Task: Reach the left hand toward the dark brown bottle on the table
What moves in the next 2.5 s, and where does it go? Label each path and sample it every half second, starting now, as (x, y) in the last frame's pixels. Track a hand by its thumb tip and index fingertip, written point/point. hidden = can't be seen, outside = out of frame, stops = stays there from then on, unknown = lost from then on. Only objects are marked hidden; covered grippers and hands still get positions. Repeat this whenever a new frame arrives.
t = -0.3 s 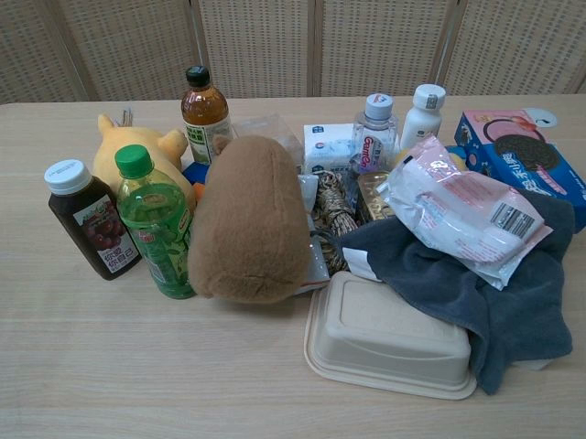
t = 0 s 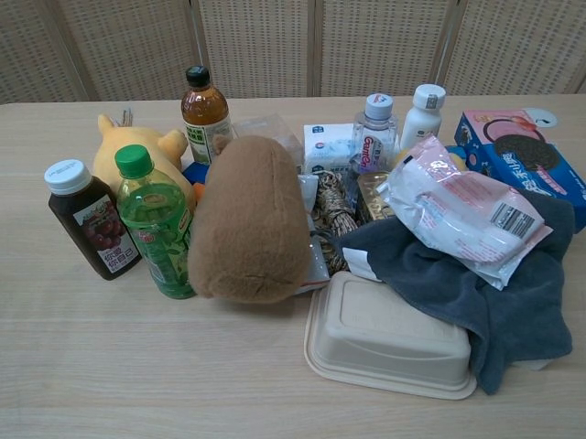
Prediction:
dark brown juice bottle with white cap: (94, 222) (94, 222) (94, 222) (94, 224) (83, 212) (66, 189)
left robot hand: outside outside outside (64, 232)/(79, 160) (79, 222)/(91, 160) (63, 199)/(75, 147)

